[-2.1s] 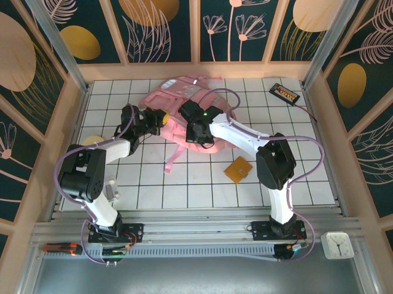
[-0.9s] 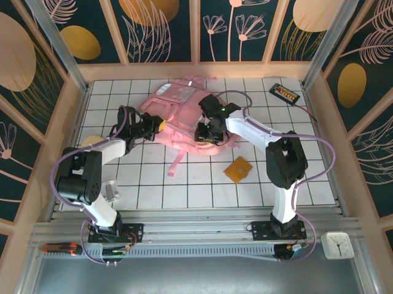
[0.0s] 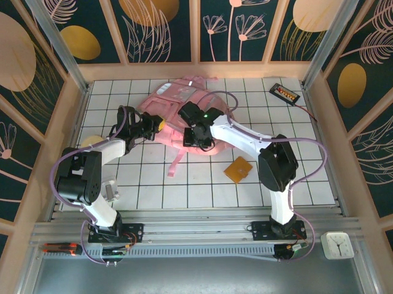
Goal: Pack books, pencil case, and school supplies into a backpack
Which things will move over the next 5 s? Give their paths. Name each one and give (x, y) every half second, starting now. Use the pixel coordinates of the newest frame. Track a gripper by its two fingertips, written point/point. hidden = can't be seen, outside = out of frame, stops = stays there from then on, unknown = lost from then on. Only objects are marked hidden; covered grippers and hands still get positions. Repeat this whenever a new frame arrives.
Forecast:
robot's left gripper: (165, 119)/(165, 119) (165, 119)/(165, 119) (164, 119)/(164, 119) (163, 120)/(163, 120) (159, 120)/(159, 120) (159, 120)/(159, 120) (159, 119)/(159, 119) (158, 120)/(158, 120) (158, 117)/(158, 117) (151, 109)/(155, 101) (166, 134)/(169, 127)
robot's right gripper: (188, 144)/(198, 144) (191, 144)/(196, 144) (195, 144)/(195, 144) (211, 144)/(211, 144) (218, 135)/(227, 136) (199, 144)/(208, 143) (198, 146)/(202, 145) (207, 144)/(207, 144) (214, 136)/(214, 136) (179, 141)/(179, 141) (179, 141)/(179, 141)

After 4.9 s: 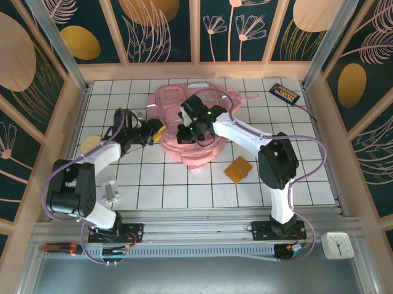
pink backpack: (191, 123) (191, 122) (189, 122) (186, 123) (185, 123) (186, 123) (187, 123) (186, 122) (185, 121) (182, 121) (180, 122)
robot's left gripper: (161, 132)/(164, 124) (170, 130)/(170, 128) (166, 128)/(166, 128) (157, 129)/(157, 129) (159, 127)/(159, 127) (161, 126)/(161, 125) (161, 125)/(162, 125) (163, 126)/(163, 126) (162, 124)/(162, 124) (148, 116)/(150, 109) (157, 135)/(159, 126)
robot's right gripper: (179, 141)/(179, 141) (179, 141)/(179, 141) (200, 140)/(200, 140) (233, 117)/(233, 117) (178, 143)/(191, 142) (181, 141)/(192, 142) (186, 142)/(188, 142) (195, 141)/(195, 141) (217, 131)/(217, 131) (198, 134)/(198, 134) (178, 139)/(178, 139)

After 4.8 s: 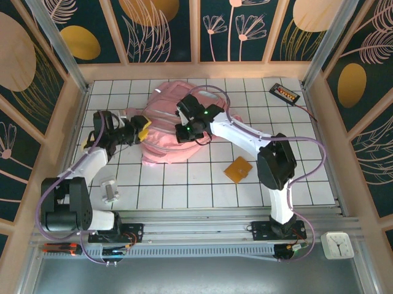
robot's left gripper: (148, 129)/(150, 120) (162, 132)/(164, 123) (163, 129)/(163, 129) (163, 128)/(163, 128) (164, 127)/(164, 127) (165, 126)/(165, 126) (168, 125)/(168, 125) (168, 126)/(168, 126) (164, 125)/(164, 125) (164, 128)/(164, 128) (164, 129)/(164, 129)
robot's right gripper: (180, 138)/(180, 138) (175, 143)/(175, 143) (174, 144)/(175, 143) (173, 144)/(177, 143) (172, 143)/(179, 142) (178, 142)/(178, 142) (199, 138)/(199, 138) (217, 126)/(217, 126) (220, 117)/(236, 117) (197, 122)/(210, 114) (188, 128)/(198, 120)

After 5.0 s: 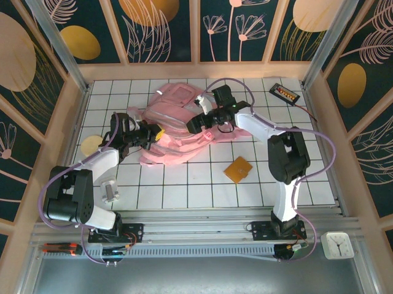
pink backpack: (182, 123) (182, 123) (182, 123) (182, 123) (182, 123) (182, 123) (183, 123) (187, 124) (190, 126) (192, 128) (199, 126)
robot's left gripper: (164, 129)/(164, 129) (164, 128)/(164, 128) (165, 127)/(165, 127) (165, 127)/(165, 127) (165, 126)/(165, 126) (165, 126)/(165, 126) (166, 128)/(166, 128) (177, 136)/(177, 134) (156, 141)/(162, 125) (163, 135)/(168, 126) (170, 134)/(172, 128)
robot's right gripper: (188, 128)/(198, 120) (188, 128)/(197, 122) (190, 129)/(196, 125) (192, 129)/(197, 126) (192, 130)/(196, 127) (194, 130)/(194, 130) (190, 135)/(190, 135) (186, 140)/(186, 140) (202, 141)/(203, 141) (212, 142)/(212, 142) (185, 141)/(185, 141)

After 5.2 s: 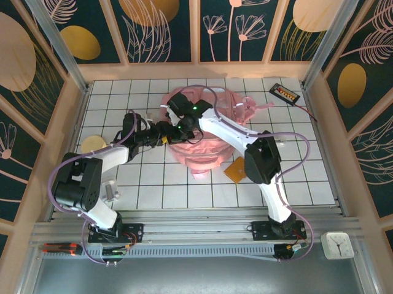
pink backpack: (201, 126) (201, 126) (200, 126) (200, 126) (199, 125) (198, 123) (198, 121) (199, 120) (197, 119) stops
robot's left gripper: (172, 132)/(175, 126) (163, 133)/(170, 122) (164, 123)/(180, 118) (163, 121)/(180, 122) (176, 125)/(189, 128) (181, 131)/(193, 133) (183, 128)/(194, 128) (187, 124)/(194, 124) (190, 121)/(190, 121) (184, 123)/(184, 123) (164, 123)/(164, 123)
robot's right gripper: (170, 142)/(170, 142) (170, 144)/(182, 143) (212, 125)/(224, 133) (210, 116)/(220, 124) (212, 114)/(215, 117) (211, 113)/(212, 114) (210, 111)/(211, 112) (209, 109)/(209, 110) stops

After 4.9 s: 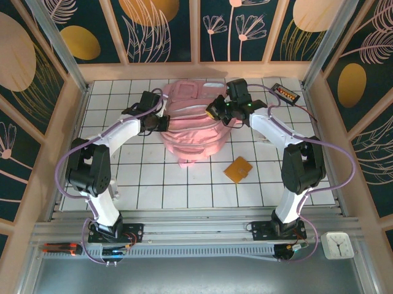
pink backpack: (195, 119) (195, 119) (195, 120) (194, 121) (195, 122) (195, 123) (194, 124) (194, 124) (194, 124) (195, 125) (195, 127)
robot's left gripper: (165, 123)/(165, 123) (160, 120)/(164, 120) (162, 101)/(182, 112) (173, 98)/(189, 110) (186, 108)/(187, 109) (183, 109)/(184, 109) (184, 111)/(185, 111) (184, 113)/(185, 113) (185, 114)/(186, 114) (189, 117)/(190, 117) (193, 121)/(193, 122)
robot's right gripper: (207, 110)/(207, 111) (208, 111)/(208, 111) (205, 106)/(205, 106) (203, 106)/(203, 106) (203, 102)/(203, 103) (209, 87)/(222, 98) (250, 136)/(266, 150) (241, 157)/(256, 166) (239, 160)/(250, 167) (242, 162)/(253, 170) (241, 166)/(249, 172)

